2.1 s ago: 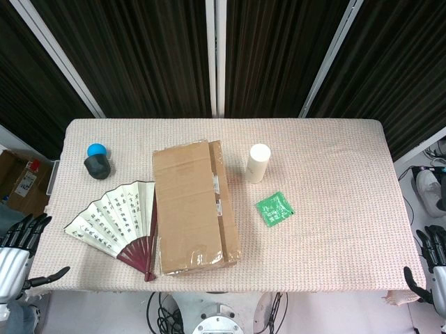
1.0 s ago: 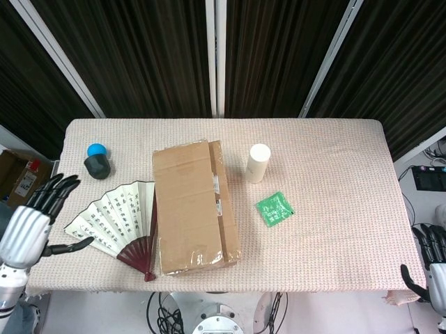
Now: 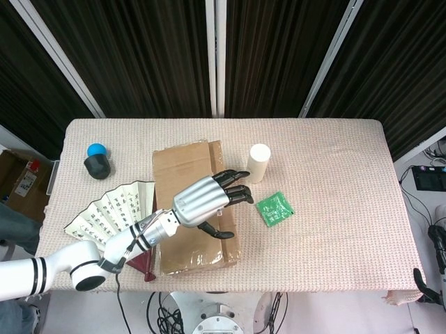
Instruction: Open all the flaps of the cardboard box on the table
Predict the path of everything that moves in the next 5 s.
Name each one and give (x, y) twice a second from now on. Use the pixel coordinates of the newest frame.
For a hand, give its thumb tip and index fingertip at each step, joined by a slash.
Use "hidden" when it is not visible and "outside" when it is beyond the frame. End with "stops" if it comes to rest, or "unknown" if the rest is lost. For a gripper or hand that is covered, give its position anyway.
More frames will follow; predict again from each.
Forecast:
cardboard box: (197, 207) (197, 207) (197, 207) (197, 207) (196, 206) (195, 205) (187, 207) (176, 212) (187, 211) stops
left robot hand: (233, 235)/(252, 202) (230, 224)/(235, 212) (227, 225)/(232, 218) (222, 222)/(226, 216) (212, 218)/(217, 212) (191, 207)/(195, 201) (146, 199)/(153, 191) (94, 203)/(96, 185) (61, 232)/(47, 185) (35, 255)/(15, 203) (37, 258)/(17, 207)
right robot hand: (416, 269)/(427, 231) (411, 268)/(424, 231) (410, 267)/(422, 230) (408, 266)/(420, 229) (411, 265)/(425, 228) (409, 263)/(422, 226) (404, 262)/(416, 225) (389, 257)/(398, 220) (335, 240)/(328, 205) (240, 225)/(216, 203) (180, 232)/(166, 223)

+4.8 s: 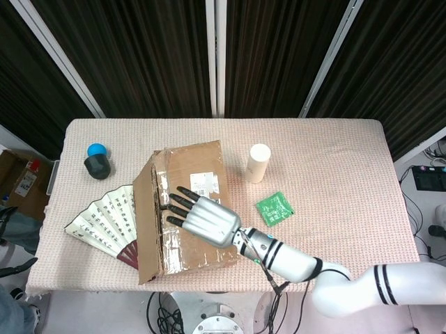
cardboard box: (187, 211) (187, 211) (188, 211) (189, 210) (189, 207) (192, 206) (210, 207) (214, 207) stops
left robot hand: (37, 259)/(17, 208) (38, 257)/(18, 206) (37, 257)/(17, 207) (38, 256)/(18, 204) (43, 255)/(25, 203) (57, 252)/(42, 201) (65, 251)/(53, 200) (89, 242)/(82, 190) (156, 238)/(161, 192) (192, 234)/(197, 198) (197, 236)/(199, 203)
right robot hand: (183, 228)/(167, 219) (176, 238)/(163, 232) (179, 241)/(168, 235) (186, 231)/(174, 224) (207, 221)/(195, 212) (244, 219)/(226, 211) (302, 211)/(277, 201) (362, 221)/(350, 191) (414, 233)/(419, 196) (432, 236)/(442, 199) (435, 237)/(445, 201)

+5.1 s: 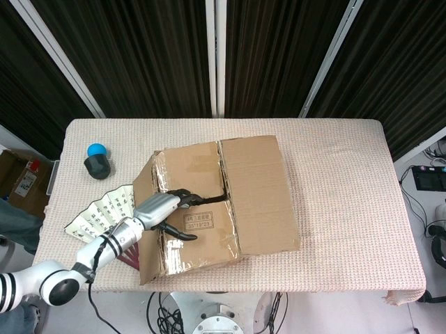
cardboard box: (214, 207) (216, 211) (216, 211) (216, 214) (217, 223) (216, 220) (216, 219) (216, 217) (215, 215) (215, 214) (214, 205)
left robot hand: (197, 237)/(199, 204) (200, 247)/(204, 209) (198, 266)/(199, 230) (189, 294)/(187, 279) (181, 279)/(188, 260) (169, 248)/(183, 198) (177, 214)/(200, 174) (182, 204)/(205, 167) (183, 186)/(204, 151) (178, 153)/(194, 118) (177, 125)/(188, 86)
right robot hand: (436, 237)/(445, 202) (431, 235)/(440, 197) (426, 233)/(435, 195) (426, 234)/(435, 196) (421, 233)/(427, 196) (413, 230)/(417, 193) (429, 229)/(441, 209) (433, 228)/(445, 217) (433, 228)/(445, 220) (433, 228)/(445, 221) outside

